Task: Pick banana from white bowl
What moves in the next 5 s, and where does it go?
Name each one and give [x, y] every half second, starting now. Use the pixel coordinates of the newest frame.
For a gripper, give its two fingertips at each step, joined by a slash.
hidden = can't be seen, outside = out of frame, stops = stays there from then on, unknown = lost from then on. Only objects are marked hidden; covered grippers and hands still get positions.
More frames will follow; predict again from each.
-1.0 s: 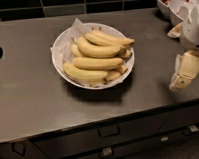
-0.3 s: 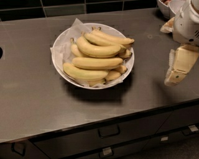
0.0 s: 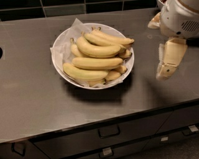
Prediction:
robot gripper: [160, 78]/[150, 26] [145, 70]/[133, 28] [134, 65]/[124, 30] [125, 61]/[118, 32] [122, 61]/[116, 35] [119, 64]/[114, 38] [115, 65]/[110, 40] [113, 60]/[108, 40] [110, 55]/[106, 39] [110, 56]/[107, 40] [109, 57]/[107, 41]

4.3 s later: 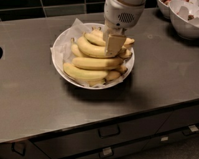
curved yellow banana: [97, 50] [97, 50] [97, 50] [97, 50] [96, 50] [97, 50] [97, 50] [97, 50] [97, 50] [100, 44] [107, 39]
robot gripper: [110, 56]/[107, 40] [109, 56]/[107, 41] [109, 57]/[107, 42] [108, 58]/[107, 43] [108, 59]/[106, 44] [108, 61]/[106, 45] [109, 62]/[107, 46] [109, 61]/[107, 47] [108, 60]/[106, 46] [112, 52]/[108, 38] [120, 47]/[116, 32]

